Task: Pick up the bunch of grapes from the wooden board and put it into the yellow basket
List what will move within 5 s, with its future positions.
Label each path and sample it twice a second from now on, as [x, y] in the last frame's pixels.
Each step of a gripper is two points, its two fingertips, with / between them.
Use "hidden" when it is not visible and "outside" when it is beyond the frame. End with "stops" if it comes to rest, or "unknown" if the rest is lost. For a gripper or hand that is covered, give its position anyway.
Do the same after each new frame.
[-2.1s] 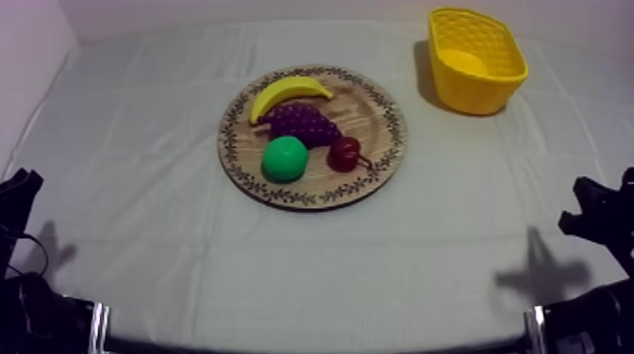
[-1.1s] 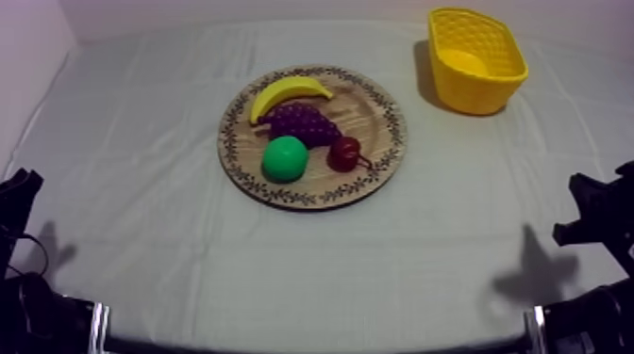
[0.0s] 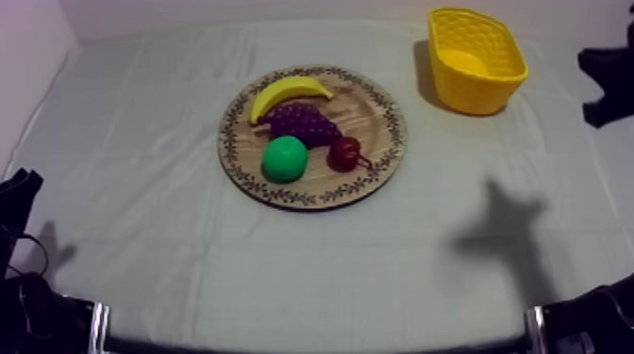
right gripper: [580, 62]/[584, 51] outside outside outside outside outside outside [306, 53]/[320, 20] [305, 72]/[318, 36] [301, 108]/[309, 69] [296, 136]/[303, 96]

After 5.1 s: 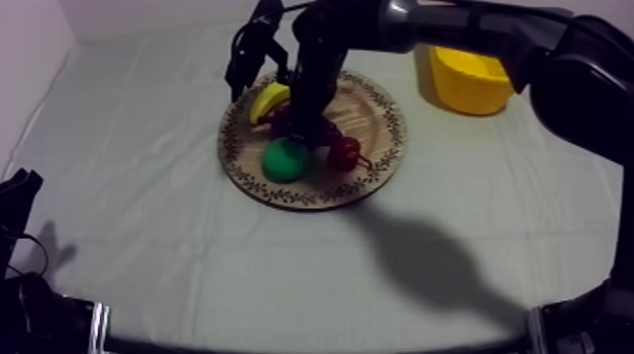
purple grape bunch: [301, 126] [302, 121] [303, 119] [332, 94] [360, 70] [432, 47] [516, 43] [533, 23] [503, 4] [477, 19] [469, 38]
right gripper: [295, 141]/[302, 101] [294, 144]/[301, 105] [294, 141]/[300, 107] [324, 114]/[331, 81] [353, 86]/[362, 55] [424, 59]/[440, 33] [506, 47]/[528, 33] [523, 26]/[547, 16] outside [457, 36]/[482, 27] [457, 37]/[484, 28]

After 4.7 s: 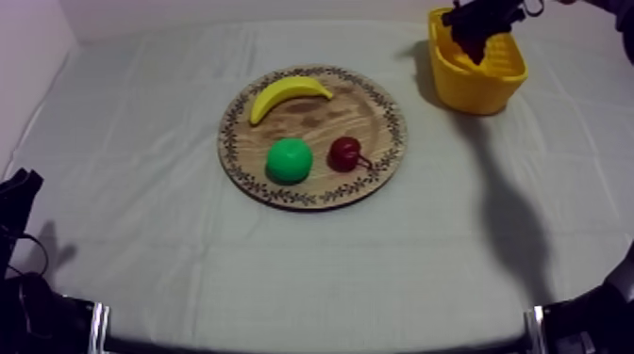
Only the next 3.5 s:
purple grape bunch: [469, 32] [470, 42] [468, 57] [466, 72] stops
right gripper: [457, 36]/[482, 27] [457, 39]/[485, 30] [492, 37]/[510, 28] [528, 36]/[535, 27] [553, 97]/[559, 88] [567, 156]/[573, 146] [565, 188]/[571, 178] [564, 189]/[570, 179]

